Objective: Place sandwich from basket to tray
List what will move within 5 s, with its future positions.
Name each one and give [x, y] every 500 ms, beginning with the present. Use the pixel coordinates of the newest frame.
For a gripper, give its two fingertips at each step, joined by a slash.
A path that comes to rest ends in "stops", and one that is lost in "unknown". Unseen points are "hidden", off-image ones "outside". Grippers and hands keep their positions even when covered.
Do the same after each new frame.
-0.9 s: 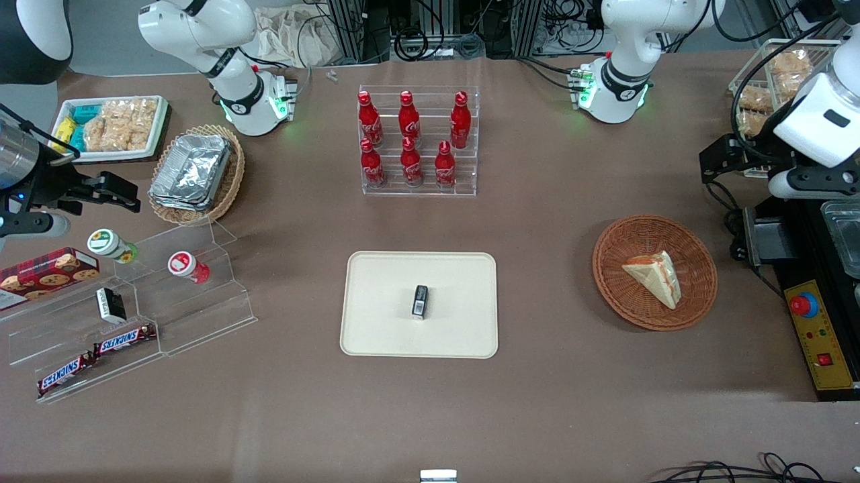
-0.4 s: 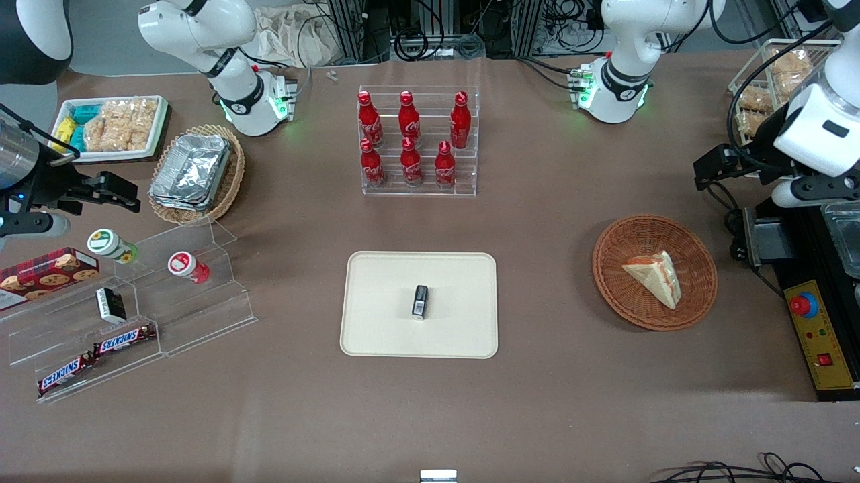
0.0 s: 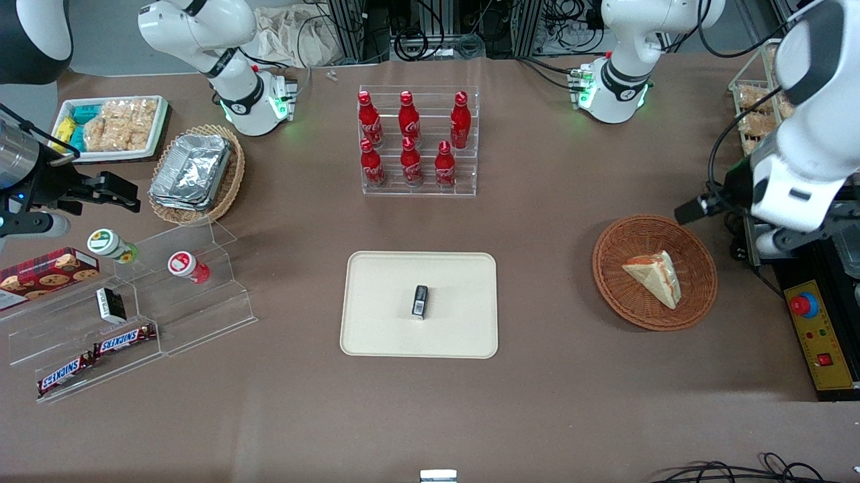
wrapped triangular sandwich: [654, 276] [654, 276] [654, 276] [627, 264] [599, 251] [571, 238] hidden hidden hidden [481, 297] [481, 297]
right gripper: [676, 211]/[680, 223] [664, 254]/[669, 264] [649, 273]/[656, 283] [620, 257]/[628, 269] [590, 241]/[600, 255] [561, 224]/[572, 241] [529, 248]/[542, 261] [497, 276]/[513, 283] [483, 289]/[498, 294] [558, 237]/[560, 253] [672, 173]/[677, 192]

